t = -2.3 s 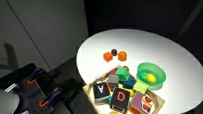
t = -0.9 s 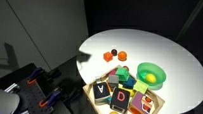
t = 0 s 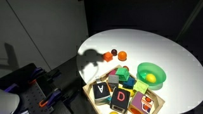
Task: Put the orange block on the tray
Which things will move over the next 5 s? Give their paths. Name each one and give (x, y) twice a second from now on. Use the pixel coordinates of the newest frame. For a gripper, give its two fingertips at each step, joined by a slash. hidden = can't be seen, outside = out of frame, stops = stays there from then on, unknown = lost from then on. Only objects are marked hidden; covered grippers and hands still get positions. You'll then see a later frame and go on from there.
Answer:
gripper: (80, 1)/outside (84, 3)/(78, 1) (85, 6)/(79, 3) (95, 22)/(89, 16) (106, 36)/(99, 30) (112, 47)/(104, 40) (112, 52)/(105, 46) (112, 57)/(106, 50) (111, 57)/(105, 51) (111, 58)/(105, 53) (110, 58)/(107, 55)

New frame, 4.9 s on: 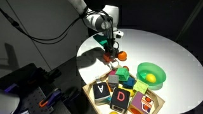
orange block: (108, 57) (109, 54) (112, 52) (117, 56) (124, 66) (127, 74) (130, 83) stops
gripper: (110, 59)/(107, 55) (111, 55)/(108, 52) (114, 53)/(111, 50) (118, 57)/(116, 53) (126, 68)/(123, 62) (130, 80)/(126, 73) (131, 86)/(124, 75) (132, 78)/(123, 66) (127, 63)/(118, 53) (114, 49)/(106, 41) (100, 40)/(92, 34)

